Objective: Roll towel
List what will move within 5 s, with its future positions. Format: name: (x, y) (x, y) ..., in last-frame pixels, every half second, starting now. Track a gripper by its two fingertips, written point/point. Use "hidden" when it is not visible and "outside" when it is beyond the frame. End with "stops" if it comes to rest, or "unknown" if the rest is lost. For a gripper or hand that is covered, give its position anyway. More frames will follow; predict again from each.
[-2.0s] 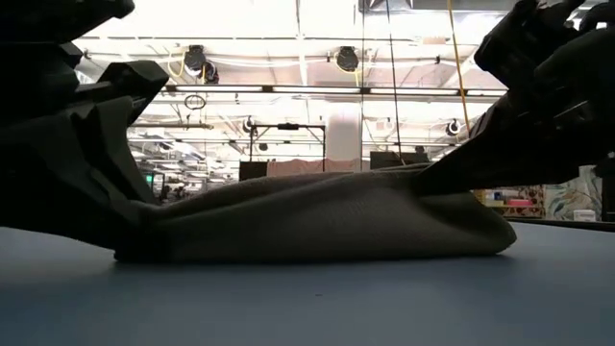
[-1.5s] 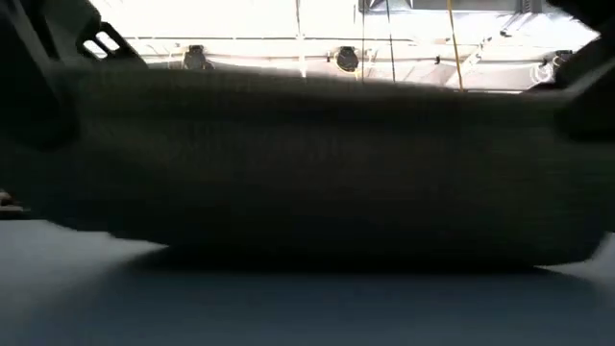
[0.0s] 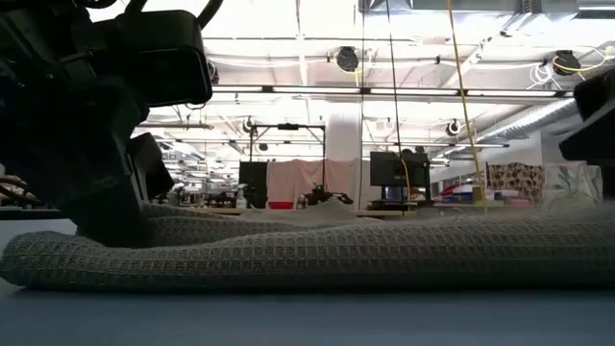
grey waffle-weave towel: (322, 250) (321, 250) (316, 251) (313, 249) (312, 248) (316, 248) (325, 246) (315, 238) (312, 235) (308, 239) (303, 243)
left gripper: (135, 246)/(160, 235) (136, 246)/(160, 235) (138, 227)/(168, 215) (129, 132)/(190, 119) (96, 150)/(173, 155) (104, 229)/(187, 211) (161, 266)/(194, 240) (101, 268)/(139, 243) (99, 267)/(132, 243) (109, 268)/(135, 245) (103, 270)/(130, 245)
right gripper: (613, 163)/(563, 150) (607, 197)/(535, 185) (607, 255)/(532, 232) (569, 256)/(537, 239) (557, 256)/(535, 240) (555, 256)/(534, 240) (572, 257)/(545, 240) (607, 253)/(569, 233) (613, 240)/(592, 217) (613, 242)/(582, 212) (613, 254)/(536, 212)

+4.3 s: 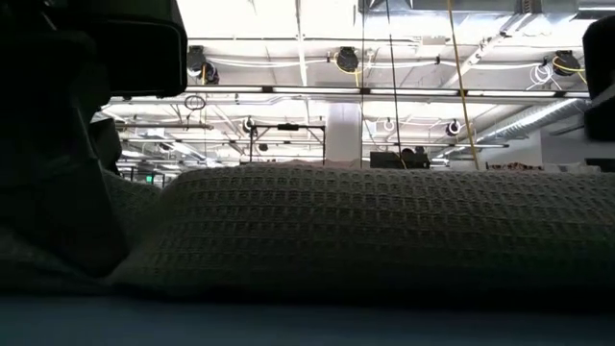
grey waffle-weave towel: (312, 235) (303, 244) (303, 242) (303, 242) (303, 242) (298, 236) (293, 229) (296, 237) (307, 246) (307, 248) (307, 251)
left gripper: (111, 267)/(136, 244) (106, 269)/(133, 245) (98, 271)/(127, 246) (96, 268)/(126, 244) (95, 264)/(125, 243) (52, 178)/(86, 165) (0, 72)/(38, 69) (23, 238)/(120, 199) (120, 266)/(148, 241) (147, 267)/(166, 244) (173, 268)/(186, 244)
right gripper: (613, 231)/(605, 207) (613, 259)/(548, 221) (613, 245)/(519, 198) (570, 260)/(511, 218) (526, 276)/(503, 238) (501, 263)/(488, 235) (480, 244)/(471, 227) (464, 256)/(457, 235) (480, 259)/(469, 236) outside (603, 242)/(565, 189)

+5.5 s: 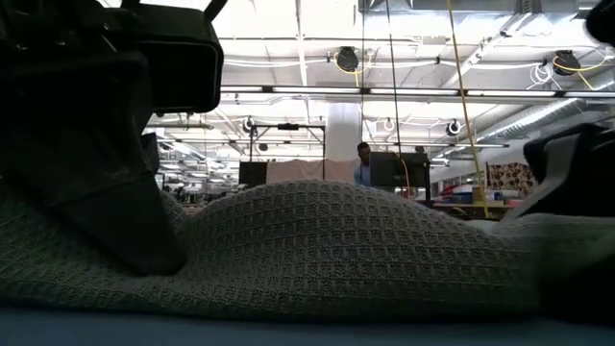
grey waffle-weave towel: (303, 254) (299, 235) (294, 221) (293, 219) (293, 219) (295, 219) (298, 219) (302, 217) (307, 214) stops
left gripper: (173, 269)/(186, 245) (161, 220)/(179, 210) (93, 105)/(165, 71) (46, 140)/(151, 93) (8, 215)/(137, 161) (52, 250)/(139, 206) (117, 275)/(144, 244) (116, 278)/(143, 247) (115, 282)/(142, 249) (115, 280)/(141, 248) (23, 244)/(109, 194)
right gripper: (543, 296)/(496, 231) (484, 275)/(471, 241) (459, 251)/(453, 228) (437, 233)/(435, 216) (414, 217)/(417, 204) (442, 230)/(437, 212) (482, 252)/(467, 225) (484, 240)/(466, 214) (486, 229)/(465, 202) (439, 252)/(434, 225) (402, 233)/(406, 214)

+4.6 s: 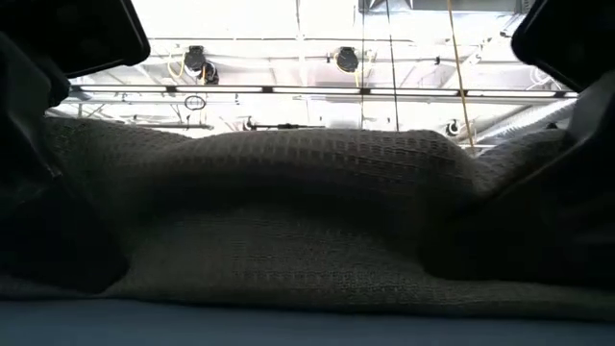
grey waffle-weave towel: (307, 219) (307, 213) (315, 215) (322, 217) (322, 225) (325, 231) (327, 237) (312, 247) (303, 255) (303, 259) (306, 243)
left gripper: (115, 279)/(140, 248) (0, 235)/(101, 181) (0, 247)/(113, 182) (0, 259)/(125, 183) (45, 284)/(121, 214) (111, 284)/(147, 238) (150, 281)/(171, 247) (154, 283)/(175, 248) (144, 286)/(168, 250) (129, 292)/(158, 254) (83, 232)/(136, 197)
right gripper: (425, 259)/(423, 233) (396, 227)/(402, 210) (386, 215)/(394, 201) (377, 204)/(386, 192) (389, 216)/(396, 200) (527, 192)/(484, 167) (613, 164)/(530, 132) (591, 255)/(482, 195) (556, 320)/(463, 243) (524, 322)/(475, 244) (484, 285)/(453, 228)

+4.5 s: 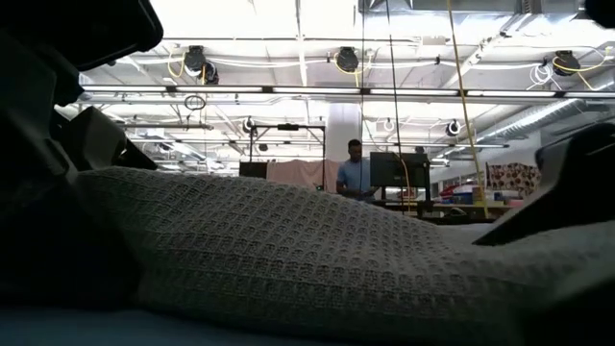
grey waffle-weave towel: (303, 259) (306, 243) (310, 227) (312, 212) (309, 206) (307, 198) (310, 202) (318, 214) (330, 223) (342, 230) (355, 237)
left gripper: (129, 292)/(158, 254) (83, 232)/(136, 197) (37, 173)/(114, 140) (0, 139)/(100, 105) (0, 211)/(121, 161) (0, 240)/(92, 186) (0, 255)/(68, 196) (30, 284)/(88, 225) (93, 290)/(133, 240) (164, 276)/(189, 239) (235, 263)/(245, 239)
right gripper: (524, 322)/(475, 244) (484, 285)/(453, 228) (445, 247)/(432, 213) (410, 216)/(413, 199) (394, 211)/(401, 196) (380, 204)/(389, 191) (394, 200)/(399, 188) (411, 203)/(413, 191) (451, 202)/(442, 188) (513, 196)/(488, 180) (576, 190)/(533, 172)

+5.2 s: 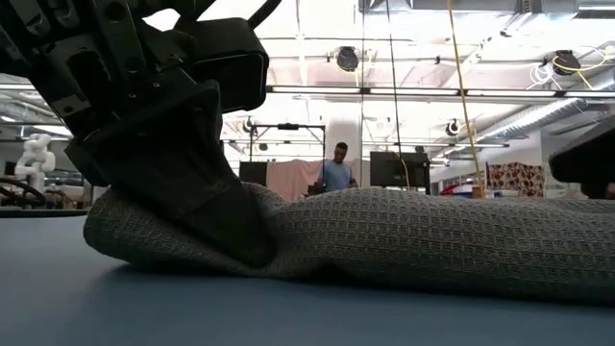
grey waffle-weave towel: (360, 240) (354, 240) (347, 240) (323, 236) (313, 228) (314, 215) (316, 201) (321, 198) (323, 205) (315, 217) (311, 220)
left gripper: (263, 258)/(267, 238) (254, 260)/(259, 239) (244, 263)/(251, 240) (159, 234)/(196, 222) (92, 93)/(158, 77) (84, 129)/(151, 88) (87, 217)/(150, 146) (167, 275)/(180, 223) (185, 280)/(201, 245) (195, 282)/(210, 246) (183, 272)/(202, 241)
right gripper: (601, 187)/(552, 169) (577, 236)/(544, 199) (553, 284)/(536, 229) (497, 274)/(491, 241) (470, 251)/(467, 228) (449, 224)/(447, 207) (426, 196)/(427, 186) (469, 143)/(437, 139) (575, 114)/(483, 96) (600, 190)/(505, 147) (552, 247)/(493, 208)

